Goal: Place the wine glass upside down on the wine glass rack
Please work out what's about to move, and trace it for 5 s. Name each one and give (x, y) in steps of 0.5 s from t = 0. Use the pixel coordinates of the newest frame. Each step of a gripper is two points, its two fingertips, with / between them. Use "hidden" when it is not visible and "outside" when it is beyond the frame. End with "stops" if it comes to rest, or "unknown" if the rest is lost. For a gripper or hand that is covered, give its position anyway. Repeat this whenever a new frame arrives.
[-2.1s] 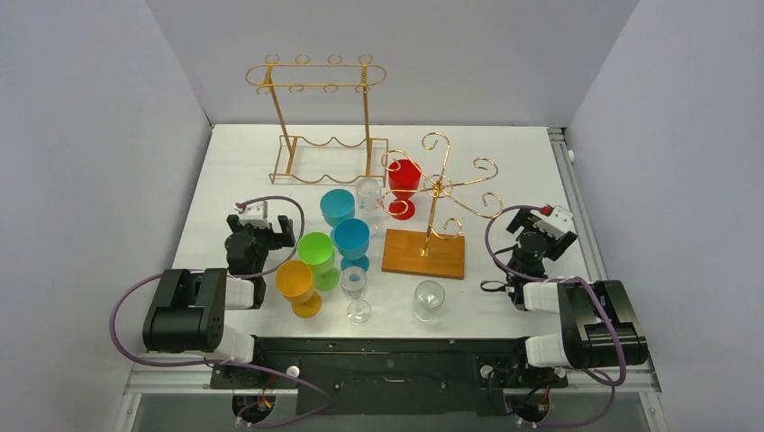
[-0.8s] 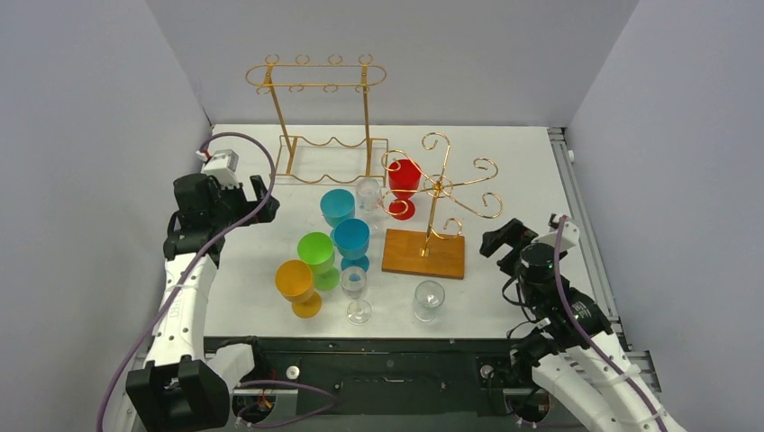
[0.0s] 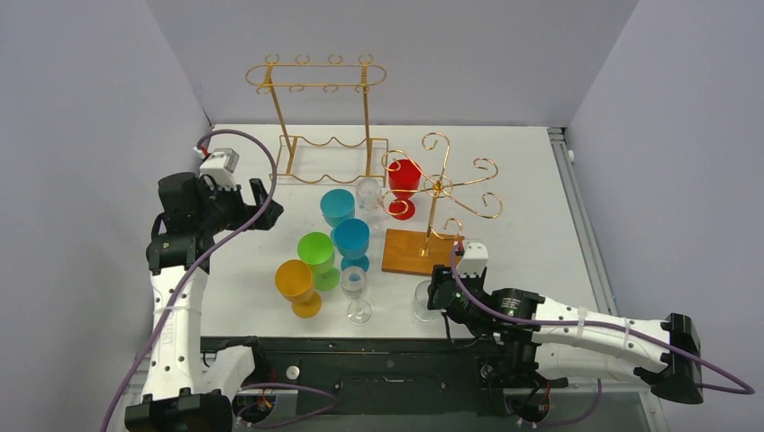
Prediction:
clear textured wine glass: (429, 300) (433, 296) (437, 291) (400, 282) (367, 263) (353, 251) (344, 245) (342, 242) (334, 236) (328, 229) (322, 221)
robot's left gripper: (247, 205)/(282, 207) (256, 209)/(289, 215) (289, 209)/(317, 227) (303, 221)/(328, 244) (310, 240)/(326, 264) (319, 241)/(329, 256) (325, 239)/(333, 252) (324, 239)/(333, 253) (332, 243)/(332, 244) (323, 219)/(324, 222) (307, 189)/(309, 193)
robot's right gripper: (430, 289)/(455, 288) (434, 292)/(439, 291) (452, 283)/(456, 283) (406, 271)/(411, 268) (381, 244)/(387, 241) (357, 241)/(362, 237) (353, 229)/(359, 226) (352, 225)/(358, 222) (346, 219)/(352, 216) (341, 219)/(364, 207) (358, 238)/(382, 210)

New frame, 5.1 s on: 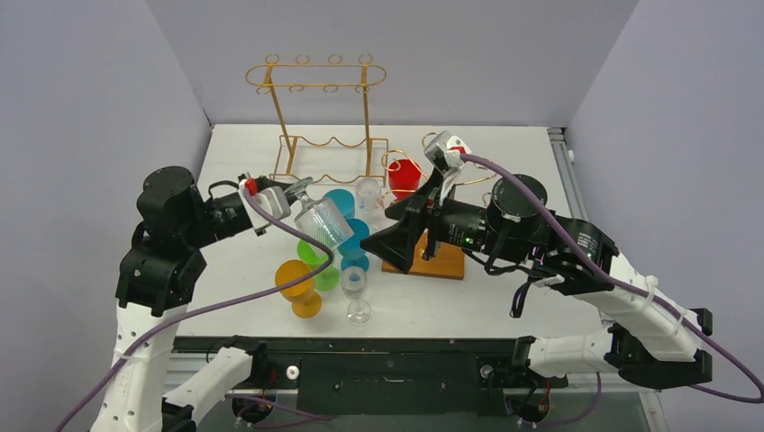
clear textured wine glass: (321, 220) (312, 231) (308, 234) (308, 232) (308, 231) (349, 208) (402, 178) (457, 154) (490, 168) (495, 184) (492, 209)
robot's left gripper: (304, 187)/(306, 191) (294, 188)/(296, 192) (298, 188)/(299, 192) (297, 182)/(299, 186) (299, 186)/(301, 190) (300, 182)/(302, 186) (300, 152)/(323, 204) (387, 179)/(388, 230) (411, 181)/(409, 224) (422, 191)/(417, 222) (419, 184)/(418, 197)
robot's right gripper: (360, 242)/(382, 211) (321, 247)/(341, 220) (302, 260)/(314, 231) (298, 264)/(313, 235) (300, 262)/(313, 230) (300, 259)/(310, 236) (380, 204)/(403, 186) (434, 182)/(465, 167) (468, 195)/(500, 183) (469, 207)/(500, 196) (477, 231)/(507, 217)

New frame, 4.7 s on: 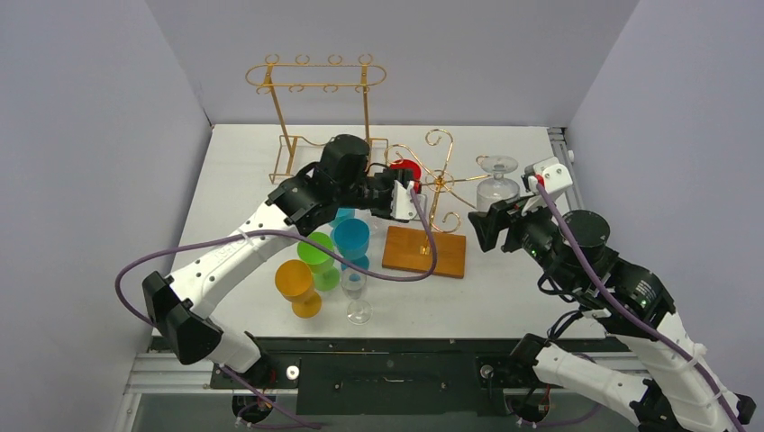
clear textured wine glass: (497, 191) (488, 224) (466, 233) (453, 232) (439, 237) (444, 243) (445, 242) (447, 240) (448, 239) (444, 240) (440, 237)
robot's left gripper: (419, 188)/(418, 205) (418, 188)/(416, 208) (413, 185)/(411, 218) (409, 186)/(408, 216) (409, 188)/(408, 216) (408, 188)/(408, 211) (407, 187)/(407, 207) (406, 187)/(406, 206) (405, 187)/(405, 207) (395, 173)/(401, 209) (385, 168)/(396, 205)
robot's right gripper: (472, 212)/(503, 199) (469, 249)/(495, 232) (451, 261)/(475, 243) (439, 252)/(463, 236) (422, 256)/(445, 237) (425, 260)/(450, 241) (425, 254)/(453, 239) (431, 263)/(462, 243) (435, 270)/(454, 238) (435, 177)/(463, 160) (438, 216)/(469, 181)

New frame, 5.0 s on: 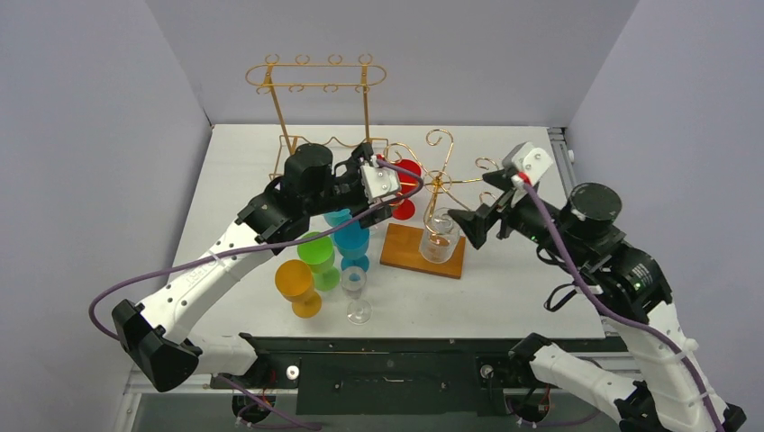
clear textured wine glass: (439, 236) (441, 236) (441, 236) (446, 235) (469, 234) (473, 235) (468, 234) (455, 233) (459, 230) (453, 226) (449, 219)
gold spiral rack with wooden base: (436, 205) (436, 205) (436, 205) (438, 205) (448, 203) (453, 203) (448, 203) (443, 200) (447, 200) (455, 197) (462, 195)
robot's left gripper: (385, 168)/(397, 205) (386, 168)/(398, 206) (389, 171)/(398, 205) (392, 171)/(399, 203) (405, 174)/(409, 202) (411, 161)/(417, 191) (410, 174)/(417, 210) (407, 186)/(413, 224) (417, 178)/(423, 204) (423, 156)/(430, 181) (436, 140)/(443, 164)
robot's right gripper: (447, 208)/(479, 174) (441, 135)/(469, 123) (442, 137)/(463, 128) (441, 142)/(452, 138) (460, 136)/(464, 135) (466, 136)/(470, 135) (451, 138)/(455, 137) (443, 136)/(447, 135) (453, 134)/(457, 134) (480, 131)/(485, 131) (498, 131)/(503, 132)

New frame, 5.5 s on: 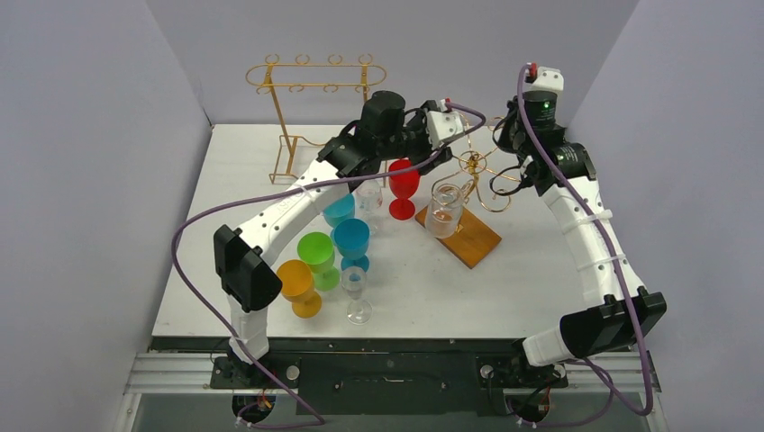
robot's left gripper: (441, 131)/(450, 156) (428, 118)/(444, 156) (423, 106)/(443, 145) (426, 91)/(449, 129) (396, 94)/(423, 127) (400, 113)/(425, 147) (405, 119)/(428, 152) (403, 116)/(427, 150) (322, 93)/(358, 118) (227, 142)/(269, 150) (228, 153)/(269, 161)
robot's right gripper: (505, 132)/(510, 133) (505, 132)/(522, 135) (503, 129)/(521, 131) (508, 130)/(527, 133) (510, 128)/(534, 133) (516, 128)/(541, 134) (516, 126)/(545, 134) (519, 115)/(551, 125) (437, 141)/(475, 135) (324, 216)/(344, 201) (329, 235)/(339, 228)

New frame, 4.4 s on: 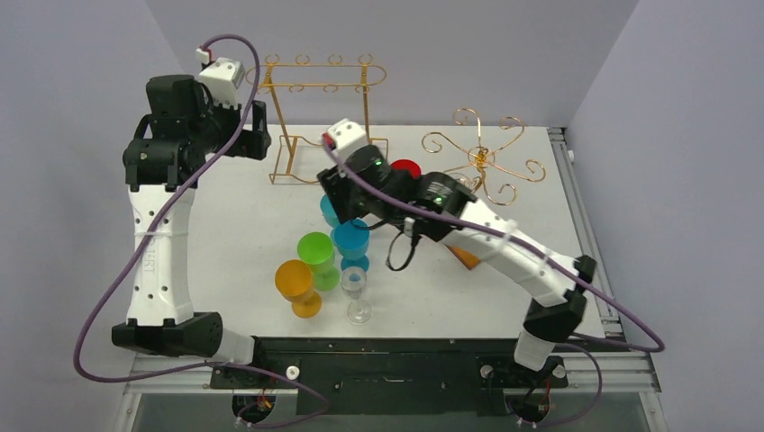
blue goblet: (352, 245) (352, 245) (352, 245) (352, 245) (352, 245) (352, 240) (354, 223) (362, 190) (372, 177) (384, 166) (371, 166)
robot's left gripper: (228, 130)/(271, 140) (228, 154)/(270, 161) (227, 153)/(269, 162) (227, 152)/(269, 162) (228, 152)/(269, 162) (226, 152)/(268, 163) (229, 152)/(271, 164) (253, 157)/(291, 172) (289, 167)/(321, 187) (304, 170)/(333, 189) (323, 172)/(338, 182)
robot's right gripper: (332, 201)/(354, 186) (327, 236)/(338, 228) (340, 245)/(349, 238) (343, 245)/(353, 237) (338, 246)/(353, 233) (340, 252)/(352, 240) (347, 246)/(349, 244) (354, 191)/(357, 188) (377, 178)/(380, 176) (389, 176)/(392, 174) (374, 176)/(377, 173)

